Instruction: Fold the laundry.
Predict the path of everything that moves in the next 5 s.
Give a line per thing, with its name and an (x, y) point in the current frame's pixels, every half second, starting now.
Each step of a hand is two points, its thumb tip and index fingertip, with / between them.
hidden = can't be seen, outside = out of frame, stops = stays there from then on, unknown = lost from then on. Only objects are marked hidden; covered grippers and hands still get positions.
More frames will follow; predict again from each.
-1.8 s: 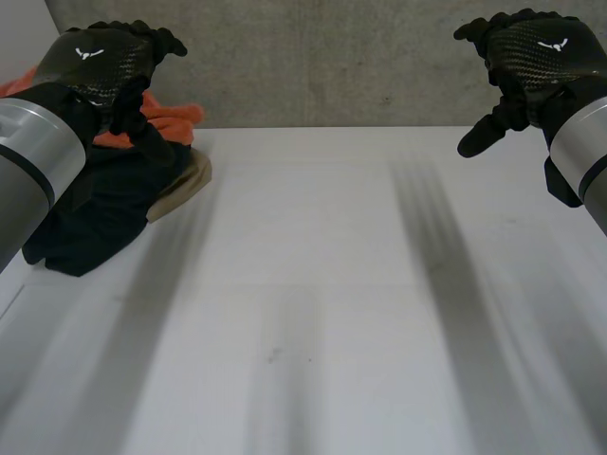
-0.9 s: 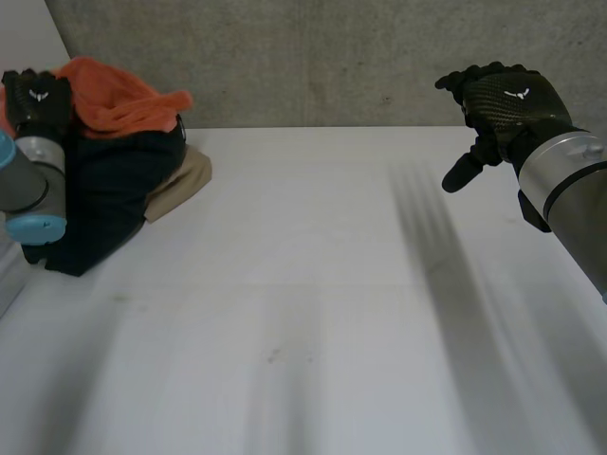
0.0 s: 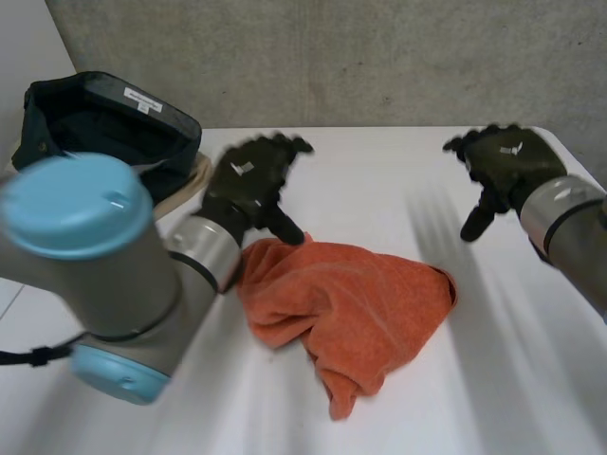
orange towel: (346, 309) (346, 309) (358, 248) (338, 258) (317, 267) (319, 268) (332, 261) (378, 105) (349, 234) (358, 239) (345, 237)
left robot hand: (298, 239)/(311, 149) (237, 287)/(270, 219) (261, 161)/(275, 133) (239, 188)/(256, 137) (217, 214)/(238, 141) (253, 277)/(277, 213) (260, 249)/(277, 210) outside (242, 258)/(252, 227) (230, 275)/(245, 237) (218, 223)/(233, 187)
right robot hand: (466, 237)/(445, 148) (442, 324)/(414, 246) (455, 190)/(446, 159) (446, 230)/(431, 196) (436, 270)/(417, 233) (432, 273)/(407, 234) (441, 279)/(414, 242) (477, 68)/(466, 49) (424, 264)/(398, 227) (427, 307)/(401, 269) (441, 299)/(422, 234)

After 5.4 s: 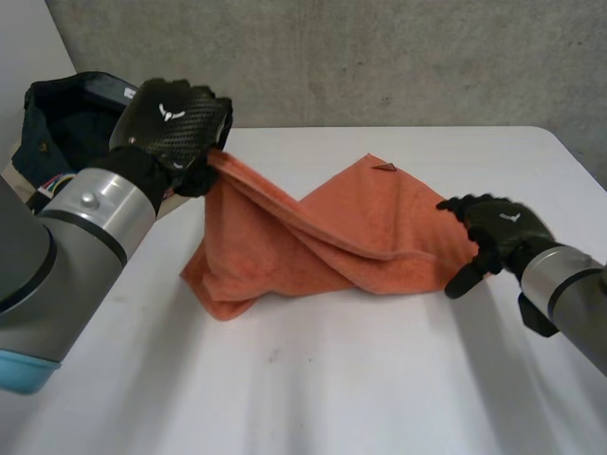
orange towel: (334, 235) (299, 169) (370, 223) (370, 47) (368, 194) (366, 280) (369, 273) (372, 271) (372, 271) (370, 272) (359, 276)
left robot hand: (209, 182)/(224, 147) (197, 71)/(194, 38) (147, 180)/(142, 156) outside (194, 210)/(205, 185) (157, 317)/(182, 282) (177, 268)/(199, 212) (193, 264)/(217, 189) (198, 271)/(223, 189) (194, 267)/(221, 179) (204, 259)/(233, 168)
right robot hand: (451, 292)/(438, 206) (463, 248)/(459, 220) outside outside (537, 214)/(517, 186) (554, 271)/(527, 240) (529, 208)/(507, 165) (555, 233)/(533, 185) (599, 287)/(575, 240) (591, 287)/(558, 220) (510, 287)/(467, 218)

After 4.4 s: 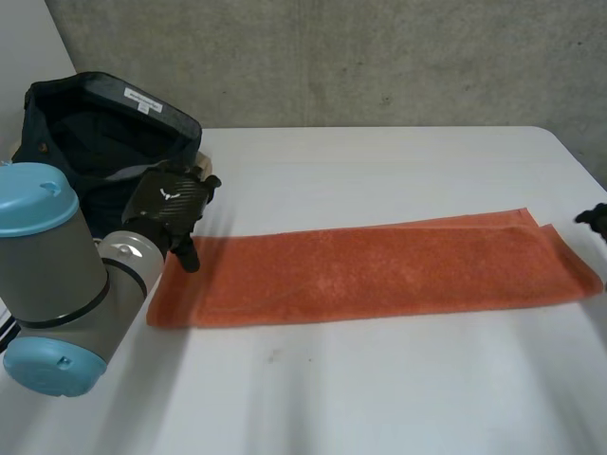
orange towel: (372, 271) (361, 275) (350, 279) (340, 283) (349, 292) (323, 298) (325, 300) (325, 300) (361, 275) (416, 239) (426, 237)
left robot hand: (192, 268)/(218, 181) (202, 261)/(230, 170) (213, 253)/(243, 160) (224, 246)/(255, 149) (261, 264)/(296, 169) (258, 246)/(281, 146) (285, 339)/(284, 261) (315, 282)/(366, 183) (363, 286)/(456, 177) (371, 281)/(466, 169) (378, 288)/(473, 175)
right robot hand: (605, 287)/(577, 220) (526, 287)/(486, 218) (445, 287)/(395, 217) (364, 287)/(303, 215) (432, 270)/(400, 216) (357, 281)/(315, 191) (370, 324)/(344, 256) (388, 311)/(372, 242) (413, 277)/(407, 236) (498, 200)/(495, 162) (512, 207)/(511, 155)

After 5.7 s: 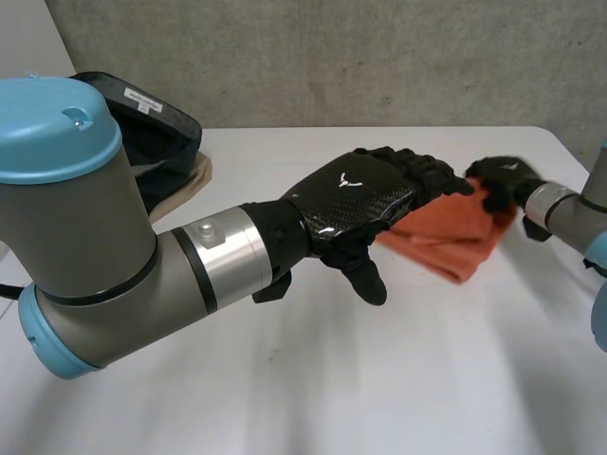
orange towel: (448, 227) (575, 186) (579, 191) stops
dark navy shorts: (104, 169) (104, 169) (104, 169) (104, 169) (228, 214) (324, 249) (306, 243) (288, 238) (278, 241) (304, 282) (331, 322)
left robot hand: (378, 300)/(471, 190) (388, 300)/(486, 189) (396, 267)/(489, 145) (72, 114)/(82, 52) (238, 209)/(255, 152) (365, 281)/(388, 229) (340, 262)/(362, 214) (314, 243)/(336, 200) (294, 230)/(317, 187) (292, 244)/(325, 181) (290, 258)/(333, 176)
right robot hand: (487, 205)/(469, 176) (599, 186)/(605, 161) outside (423, 191)/(384, 98) (471, 211)/(438, 114) (504, 233)/(476, 134) (475, 261)/(447, 168) (445, 289)/(419, 202) (425, 312)/(399, 230) (442, 315)/(416, 232) (459, 319)/(433, 235)

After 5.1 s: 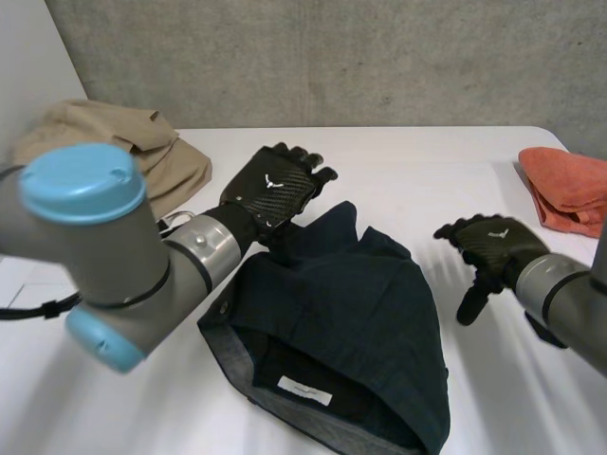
dark navy shorts: (336, 330) (348, 277) (357, 241) (348, 268) (344, 281) (343, 219) (325, 67) (326, 253) (357, 283) (348, 204) (339, 125)
left robot hand: (289, 261)/(335, 174) (321, 292)/(357, 212) (334, 314)/(361, 238) (274, 297)/(296, 218) (248, 276)/(271, 211) (264, 245)/(280, 210) outside (217, 320)/(240, 246) (201, 306)/(222, 219) (174, 182)/(192, 122) (148, 58)/(162, 24)
right robot hand: (463, 319)/(436, 235) (423, 221)/(403, 162) (395, 156)/(380, 114) (415, 223)/(399, 161) (420, 263)/(403, 199) (410, 237)/(397, 207) outside (437, 304)/(410, 255) (496, 341)/(446, 256) (510, 197)/(476, 140) (524, 53)/(506, 23)

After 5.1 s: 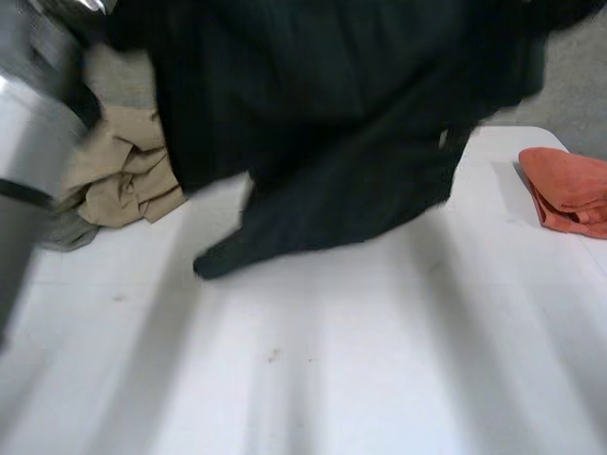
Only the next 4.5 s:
dark navy shorts: (337, 109) (335, 183) (332, 256) (329, 270) (326, 269) (313, 268) (313, 267) (313, 266) (315, 260) (320, 245)
left robot hand: (142, 33)/(156, 5) (172, 45)/(174, 3) (202, 57)/(191, 0) (211, 162)/(210, 105) (214, 289)/(230, 237) (166, 263)/(180, 188) (178, 304)/(196, 243) (189, 346)/(211, 298) (193, 343)/(219, 294) (178, 338)/(209, 283)
right robot hand: (526, 24)/(512, 0) (485, 45)/(479, 0) (443, 66)/(445, 0) (445, 194)/(431, 117) (459, 350)/(422, 264) (459, 327)/(423, 261) (458, 330)/(425, 273) (457, 333)/(426, 286) (463, 318)/(438, 251) (475, 282)/(447, 230)

